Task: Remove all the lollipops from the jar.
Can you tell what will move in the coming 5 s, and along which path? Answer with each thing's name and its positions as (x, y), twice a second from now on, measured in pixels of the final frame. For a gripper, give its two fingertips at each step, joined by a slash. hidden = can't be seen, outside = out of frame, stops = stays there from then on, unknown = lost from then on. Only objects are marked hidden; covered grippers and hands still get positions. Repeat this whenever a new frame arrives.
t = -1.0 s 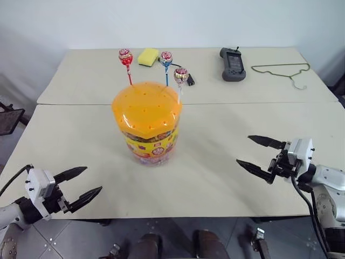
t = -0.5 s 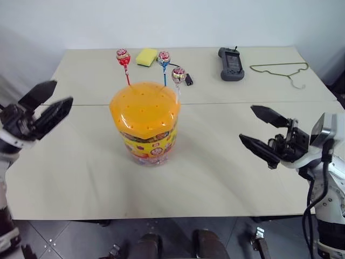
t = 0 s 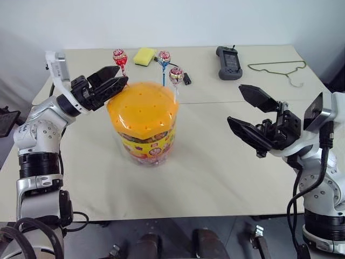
red lollipop: (122, 65) (119, 59) (89, 119) (59, 179) (53, 183) (49, 187) (47, 189) (46, 189) (47, 189) (49, 188) (52, 186)
lollipop with white stick: (176, 83) (177, 84) (179, 82) (181, 81) (174, 81) (167, 81) (163, 82) (163, 83) (166, 83) (194, 65) (235, 56)
lollipop with blue stick: (164, 66) (165, 65) (166, 65) (168, 65) (160, 65) (152, 65) (149, 65) (149, 65) (150, 65) (154, 66) (159, 66)
left gripper: (120, 66)/(129, 77) (125, 63)/(129, 64) (93, 120)/(97, 121) (61, 177)/(66, 179) (51, 126)/(60, 133) (78, 84)/(83, 102) (77, 83)/(79, 101) (64, 93)/(65, 108) (66, 93)/(68, 110) (78, 99)/(79, 121) (90, 110)/(90, 135)
right gripper: (239, 86)/(227, 118) (237, 86)/(227, 119) (219, 114)/(217, 148) (201, 143)/(206, 176) (197, 88)/(191, 115) (173, 86)/(168, 108) (166, 93)/(163, 107) (165, 101)/(164, 110) (167, 89)/(161, 99) (189, 73)/(187, 78) (221, 53)/(218, 58)

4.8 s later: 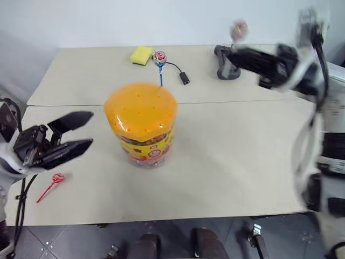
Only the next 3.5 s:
red lollipop: (52, 186) (52, 186) (51, 186) (50, 187) (51, 186) (52, 186) (50, 188) (47, 191)
lollipop with white stick: (236, 40) (233, 80) (229, 120) (227, 144) (228, 145) (229, 146) (226, 144) (222, 144)
lollipop with blue stick: (160, 66) (158, 65) (157, 65) (162, 65) (201, 67) (240, 69) (267, 131) (267, 138)
left gripper: (93, 113)/(93, 140) (84, 105)/(85, 127) (75, 96)/(77, 114) (77, 92)/(79, 108) (92, 102)/(92, 123) (107, 112)/(105, 138) (130, 140)/(125, 169) (94, 140)/(99, 159)
right gripper: (229, 52)/(226, 56) (208, 55)/(204, 62) (186, 59)/(182, 68) (170, 65)/(166, 74) (205, 69)/(203, 74) (240, 72)/(239, 74) (270, 135)/(268, 138) (242, 110)/(241, 133)

